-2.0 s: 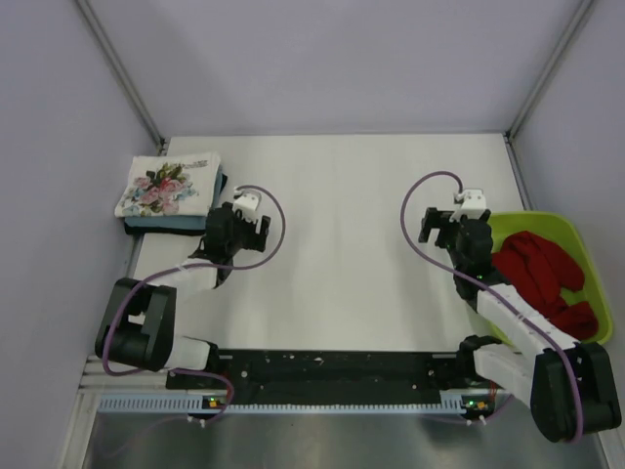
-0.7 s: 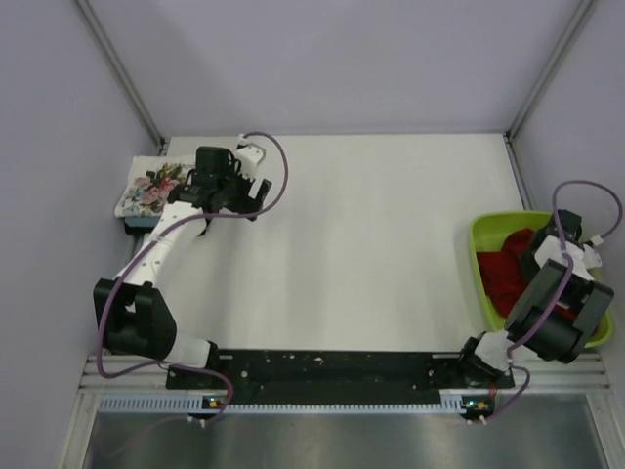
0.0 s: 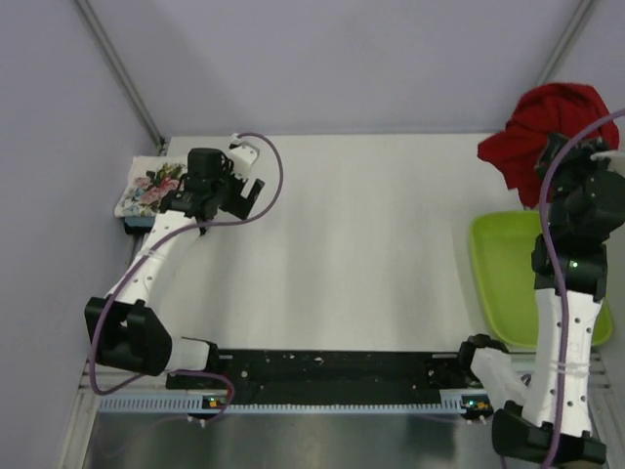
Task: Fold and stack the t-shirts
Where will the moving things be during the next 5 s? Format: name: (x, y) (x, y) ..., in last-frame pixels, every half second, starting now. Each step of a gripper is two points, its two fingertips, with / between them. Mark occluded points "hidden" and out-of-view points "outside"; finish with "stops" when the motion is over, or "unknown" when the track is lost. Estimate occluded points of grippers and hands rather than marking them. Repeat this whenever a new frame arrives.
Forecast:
red t-shirt: (549, 139) (317, 180) (307, 240) (305, 257) (305, 259) (293, 257) (262, 261) (249, 268) (308, 169) (329, 235) (328, 234)
robot's left gripper: (220, 186)/(249, 203) (180, 186)/(213, 197) (175, 187)/(208, 197) (247, 227)/(264, 247) (270, 253)/(284, 275) (262, 224)/(262, 224) (221, 175)/(221, 175) (246, 229)/(246, 229) (269, 122)/(269, 122) (246, 231)/(266, 239) (270, 211)/(287, 227)
robot's right gripper: (555, 134)/(557, 135) (334, 162)/(335, 161) (282, 264)/(299, 239) (334, 253)/(350, 242) (337, 276)/(337, 276) (356, 210)/(357, 210) (430, 166)/(432, 166) (368, 190)/(369, 190) (375, 206)/(376, 205) (365, 221)/(386, 203) (355, 234)/(375, 229)

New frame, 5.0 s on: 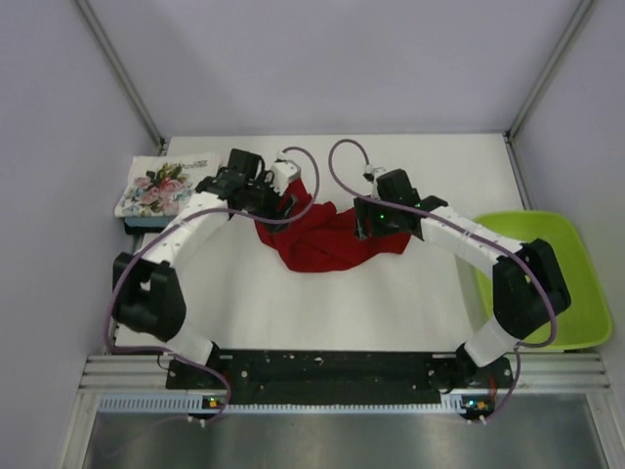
red t-shirt: (328, 234) (327, 237) (337, 230) (350, 223) (372, 252) (347, 248) (339, 245) (339, 244) (339, 244) (337, 238) (317, 215)
robot's left gripper: (271, 211)/(288, 227) (304, 227)/(304, 228) (288, 203)/(288, 203) (240, 198)/(240, 198) (234, 244)/(234, 244) (235, 287)/(244, 303) (239, 264)/(250, 280) (265, 246)/(276, 264) (260, 252)/(269, 264) (267, 269)/(267, 269) (227, 208)/(227, 208)
robot's right gripper: (355, 233)/(375, 229) (354, 238)/(357, 239) (372, 208)/(373, 208) (445, 148)/(447, 148) (429, 91)/(430, 91) (357, 119)/(384, 111) (350, 154)/(378, 148) (344, 259)/(362, 232) (359, 345)/(355, 310) (352, 320)/(352, 319) (390, 215)/(391, 214)

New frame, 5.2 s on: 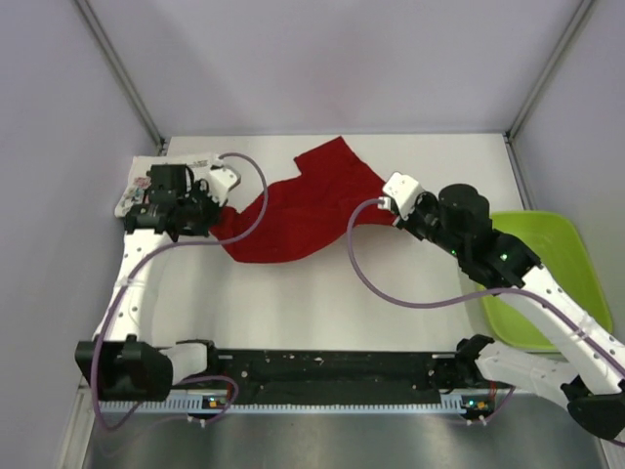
red t-shirt: (311, 207) (312, 234) (311, 236) (310, 236) (308, 225) (335, 222) (343, 237) (316, 187) (339, 93) (341, 191) (329, 256)
robot's left gripper: (218, 220)/(218, 220) (211, 290)/(220, 311) (245, 272)/(251, 290) (234, 269)/(239, 281) (227, 267)/(227, 267) (147, 177)/(147, 177) (124, 179)/(124, 179) (176, 86)/(176, 86) (170, 65)/(170, 65) (207, 251)/(207, 251) (197, 290)/(197, 290)
robot's right gripper: (399, 205)/(400, 204) (393, 233)/(394, 231) (397, 239)/(397, 238) (400, 240)/(401, 239) (410, 234)/(411, 233) (500, 180)/(503, 178) (487, 169)/(489, 167) (447, 63)/(449, 62) (482, 81)/(484, 79) (403, 290)/(403, 288) (402, 334)/(400, 330)

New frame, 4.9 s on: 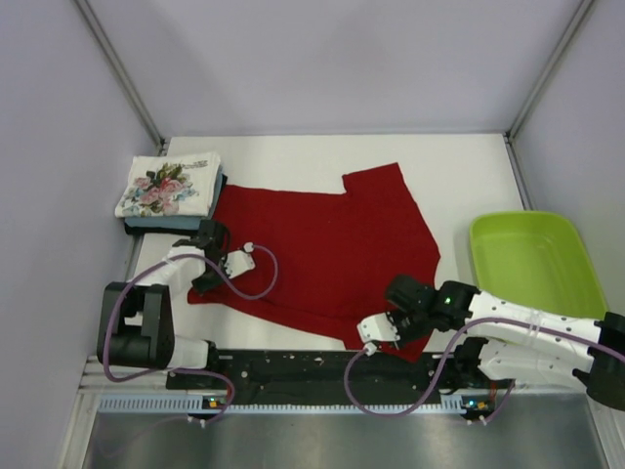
red t-shirt: (329, 256) (329, 256) (329, 256) (329, 256) (329, 253) (330, 247) (329, 248) (330, 245) stops
robot's left gripper: (198, 287)/(198, 287) (199, 294)/(199, 294) (200, 295)/(200, 295) (201, 294)/(201, 294) (204, 262)/(204, 262) (203, 260)/(203, 260) (203, 261)/(203, 261) (208, 251)/(208, 251) (203, 240)/(211, 249) (208, 254)/(218, 270) (198, 269)/(208, 288)
robot's right gripper: (404, 331)/(401, 325) (396, 339)/(393, 325) (379, 335)/(378, 319) (382, 336)/(381, 334) (389, 297)/(390, 296) (402, 278)/(402, 277) (401, 272)/(401, 270) (400, 256)/(400, 255) (397, 256)/(397, 255) (382, 235)/(383, 233) (380, 209)/(403, 191)

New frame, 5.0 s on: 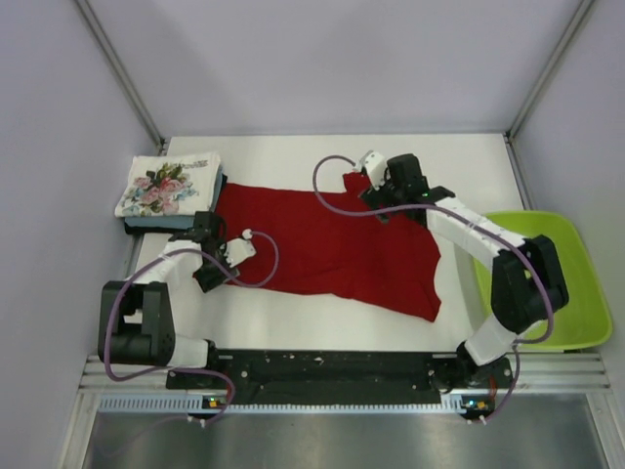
robot's left gripper: (199, 268)/(209, 287) (202, 267)/(202, 267) (195, 275)/(195, 275) (193, 301)/(198, 316) (204, 253)/(212, 266) (211, 267)/(216, 277) (204, 255)/(210, 268) (207, 273)/(207, 273) (208, 255)/(209, 256) (210, 256)/(214, 264) (217, 261)/(220, 266)
robot's right gripper: (379, 209)/(398, 189) (408, 283)/(433, 290) (424, 310)/(425, 311) (430, 307)/(433, 310) (418, 283)/(439, 291) (389, 268)/(410, 269) (393, 267)/(411, 269) (405, 263)/(425, 265) (413, 262)/(434, 263) stops

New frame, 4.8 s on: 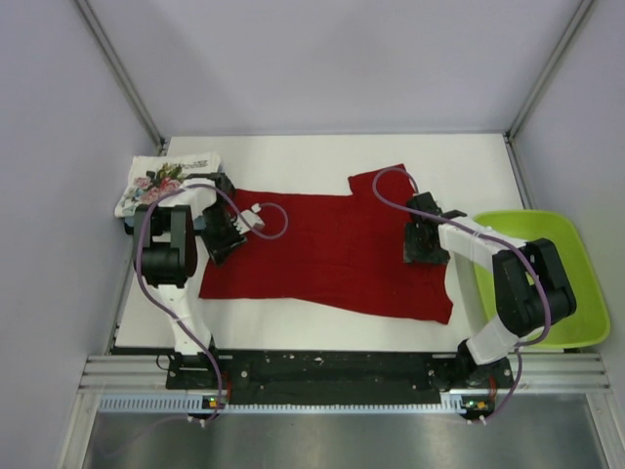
robot's left gripper: (215, 259)/(220, 267) (218, 261)/(221, 267) (216, 255)/(222, 264) (236, 257)/(242, 267) (230, 262)/(235, 271) (223, 271)/(223, 272) (220, 252)/(220, 252) (221, 231)/(221, 231) (220, 229)/(220, 229) (214, 219)/(220, 229) (219, 274)/(223, 286)

